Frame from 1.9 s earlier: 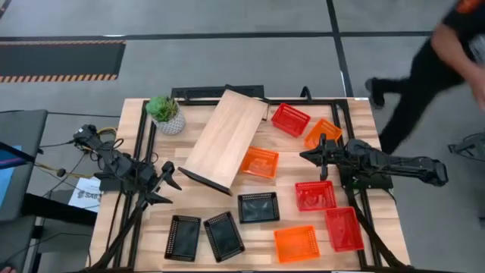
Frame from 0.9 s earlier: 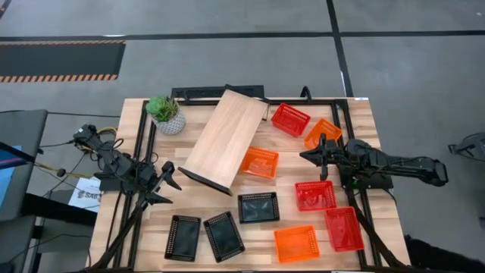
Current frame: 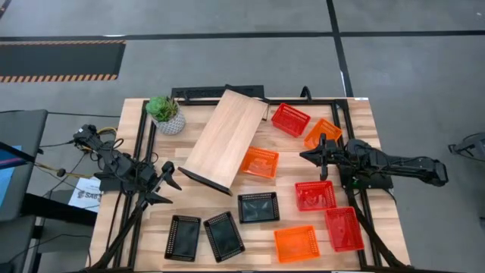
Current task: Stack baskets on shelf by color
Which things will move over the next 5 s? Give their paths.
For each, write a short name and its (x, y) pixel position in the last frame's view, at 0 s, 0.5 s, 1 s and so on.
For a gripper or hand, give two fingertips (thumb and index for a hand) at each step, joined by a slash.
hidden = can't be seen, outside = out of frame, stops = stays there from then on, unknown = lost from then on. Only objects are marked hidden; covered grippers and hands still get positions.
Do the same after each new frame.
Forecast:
robot's left gripper: (180, 191)/(172, 202) (180, 191)/(172, 202) (181, 159)/(176, 161) (181, 152)/(178, 152) (180, 149)/(178, 149) (170, 139)/(162, 136) (145, 104)/(140, 104) (148, 103)/(148, 104) (159, 120)/(160, 121) stops
robot's right gripper: (299, 156)/(299, 154) (299, 156)/(299, 154) (299, 156)/(299, 154) (299, 155)/(299, 154) (299, 155)/(299, 154) (316, 129)/(314, 128) (329, 110)/(330, 102) (320, 131)/(331, 124) (309, 153)/(317, 143) (310, 157)/(318, 148) (314, 156)/(314, 155)

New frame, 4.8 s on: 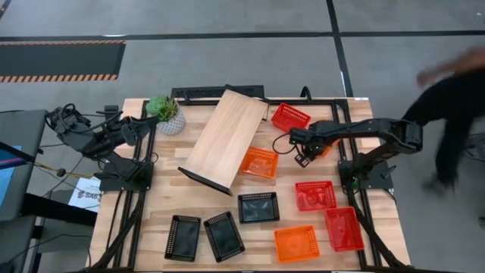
orange plastic basket: (322, 139) (324, 142) (280, 118) (237, 127) (242, 108) (242, 103) stops
human hand: (424, 83)/(418, 83) (393, 15)/(387, 20) outside outside outside outside outside outside outside outside outside
operator's hand: outside outside outside outside outside (276, 271)/(289, 252) (273, 268)/(291, 248) (270, 263)/(295, 243) (271, 259)/(300, 240) outside outside
robot's right gripper: (312, 155)/(316, 152) (313, 153)/(313, 153) (279, 135)/(279, 135) (253, 144)/(253, 143) (260, 117)/(260, 116) (261, 110)/(260, 109) (262, 106)/(261, 106) (263, 106)/(259, 104) (263, 101)/(256, 92) (274, 114)/(277, 103) (288, 157)/(296, 150)

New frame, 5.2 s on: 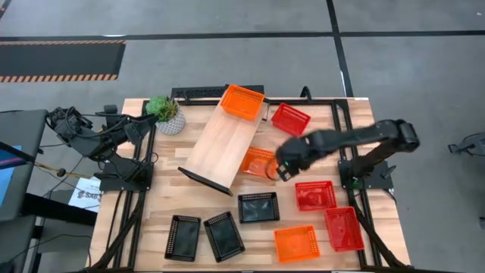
orange plastic basket: (259, 162) (259, 162) (259, 162) (260, 164) (276, 164) (280, 124) (266, 87) (251, 81) (244, 86) (245, 90) (244, 91)
robot's right gripper: (288, 171)/(298, 165) (276, 170)/(285, 168) (271, 167)/(280, 166) (273, 169)/(279, 168) (287, 163)/(287, 163) (289, 127)/(289, 127) (273, 91)/(273, 91) (261, 86)/(261, 86) (257, 98)/(257, 99) stops

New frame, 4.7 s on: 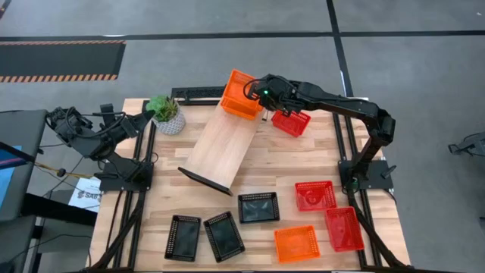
orange plastic basket: (245, 90) (244, 91) (242, 94) (243, 101) (243, 101) (242, 103) (243, 103) stops
robot's left gripper: (153, 112)/(155, 111) (153, 112)/(155, 111) (153, 112)/(155, 112) (153, 112)/(155, 112) (153, 112)/(155, 112) (153, 113)/(155, 112) (153, 113)/(156, 112) (155, 115)/(157, 114) (158, 118)/(161, 117) stops
robot's right gripper: (259, 100)/(260, 101) (259, 100)/(260, 101) (257, 100)/(261, 102) (253, 98)/(261, 102) (254, 91)/(261, 92) (250, 101)/(256, 101) (235, 117)/(239, 114) (232, 124)/(235, 122) (232, 112)/(236, 110) (261, 112)/(265, 109) (299, 163)/(304, 158)

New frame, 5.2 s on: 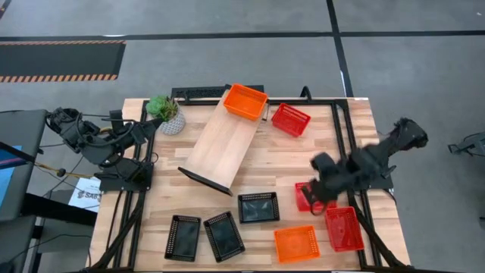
orange plastic basket: (296, 243) (296, 243) (296, 243) (296, 242) (296, 240) (295, 240) (300, 223) (277, 145) (258, 93) (246, 92) (250, 94)
robot's left gripper: (161, 120)/(163, 119) (161, 119)/(164, 118) (164, 123)/(168, 122) (167, 126)/(171, 125) stops
robot's right gripper: (312, 188)/(321, 182) (309, 224)/(313, 211) (298, 232)/(296, 219) (296, 234)/(294, 222) (295, 229)/(293, 222) (296, 229)/(296, 228) (304, 221)/(304, 221) (284, 130)/(284, 130) (263, 82)/(263, 81) (254, 84)/(254, 84) (258, 89)/(258, 88)

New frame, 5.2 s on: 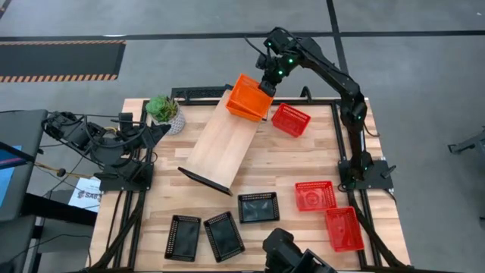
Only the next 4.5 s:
robot's right gripper: (258, 89)/(258, 87) (257, 90)/(258, 86) (273, 82)/(276, 76) (297, 91)/(301, 86) (290, 116)/(293, 111) (283, 126)/(286, 121) (286, 130)/(288, 125) (286, 133)/(288, 129) (288, 130)/(288, 129) (290, 116)/(291, 116)

